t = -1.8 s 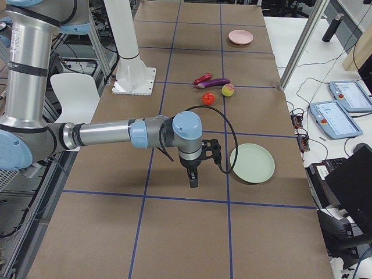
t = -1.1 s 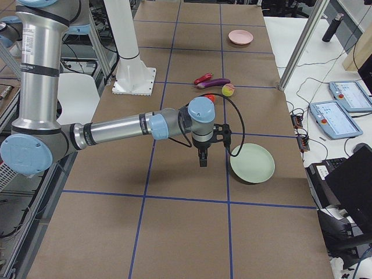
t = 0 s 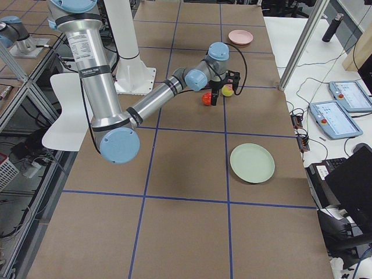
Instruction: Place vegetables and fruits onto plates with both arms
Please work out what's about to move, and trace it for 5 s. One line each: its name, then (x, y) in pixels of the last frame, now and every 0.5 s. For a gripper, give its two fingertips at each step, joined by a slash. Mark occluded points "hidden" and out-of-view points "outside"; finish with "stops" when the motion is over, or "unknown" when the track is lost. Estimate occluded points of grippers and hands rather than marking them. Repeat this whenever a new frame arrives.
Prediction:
red round fruit: (208, 99) (208, 99) (208, 99) (208, 99) (208, 99) (208, 99) (208, 99) (213, 97) (224, 98) (242, 123) (253, 140)
robot's right gripper: (217, 91)/(214, 105) (214, 81)/(211, 93) (214, 81)/(213, 91) (215, 86)/(216, 96) (212, 90)/(214, 100) (210, 93)/(211, 102) (209, 95)/(210, 103) (212, 92)/(213, 99) (229, 96)/(232, 104) (247, 117)/(252, 127) (254, 142)/(260, 154)

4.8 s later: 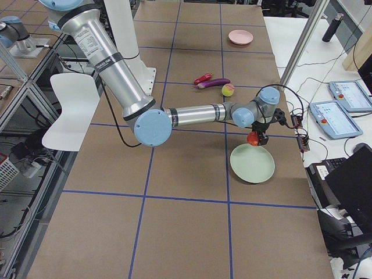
red round fruit: (254, 138) (250, 144) (247, 149) stops
yellow-pink peach: (228, 90) (228, 90) (228, 90) hidden hidden hidden (228, 90) (228, 90) (228, 90) (228, 90) (236, 89)
robot's right gripper: (253, 134)/(259, 146) (253, 146)/(259, 158) (254, 130)/(258, 145) (245, 103)/(250, 115) (234, 82)/(237, 92) (227, 75)/(229, 84) (228, 82)/(230, 89) (229, 85)/(231, 92) (231, 81)/(233, 88) (228, 85)/(231, 92) (227, 87)/(230, 94)

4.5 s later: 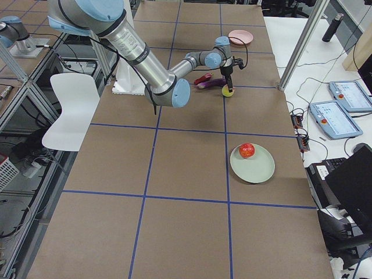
yellow-pink peach: (228, 90) (235, 89) (243, 88) (250, 115) (258, 145) (259, 165) (252, 167) stops
robot's left gripper: outside outside outside outside outside outside outside outside outside outside/(214, 0) (215, 18)/(214, 22)
robot's right gripper: (229, 84)/(231, 92) (227, 88)/(229, 94) (239, 84)/(243, 91) (254, 108)/(262, 118) (262, 143)/(272, 156) (253, 159)/(263, 171) (247, 160)/(256, 173) (248, 155)/(256, 170) (221, 158)/(226, 175) (190, 164)/(191, 183) (177, 173)/(178, 193)

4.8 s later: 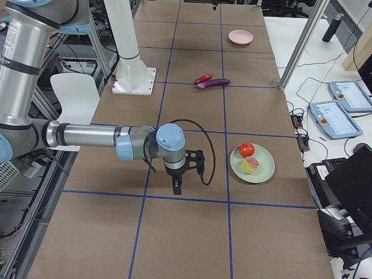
robot's left gripper: (216, 8)/(214, 11) (212, 37)/(211, 42) (209, 61)/(211, 67) (213, 73)/(215, 80) (214, 75)/(217, 83) (214, 77)/(216, 85) (213, 79)/(215, 87) (213, 81)/(215, 88) (213, 82)/(214, 88) (213, 82)/(215, 87) (219, 78)/(220, 81)
robot's right gripper: (180, 171)/(180, 191) (177, 175)/(178, 195) (177, 176)/(177, 196) (178, 176)/(179, 197) stops

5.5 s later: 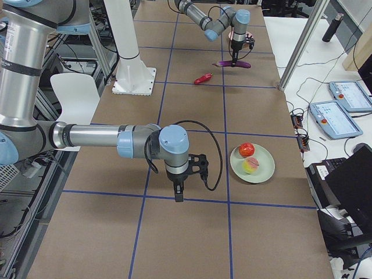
purple eggplant: (233, 64) (237, 53) (240, 42) (243, 33) stops
robot's left gripper: (234, 63)/(233, 66) (240, 48)/(239, 51) (243, 33)/(240, 35) (244, 27)/(240, 31) (245, 25)/(241, 31) (236, 38)/(236, 44) (215, 62)/(218, 68) (205, 69)/(212, 76) (199, 72)/(206, 80) (200, 74)/(206, 82) (204, 76)/(206, 79)

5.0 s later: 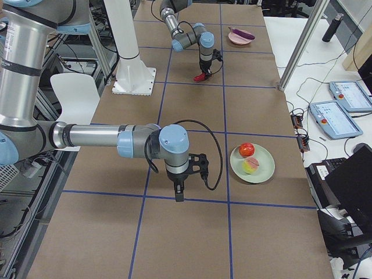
red chili pepper: (202, 77) (213, 61) (222, 51) (231, 41) (236, 35) stops
robot's left gripper: (204, 76)/(206, 79) (214, 62)/(215, 66) (228, 41)/(226, 44) (237, 35)/(234, 36) (239, 33)/(233, 36) (235, 24)/(230, 28) (219, 3)/(216, 8) outside outside stops

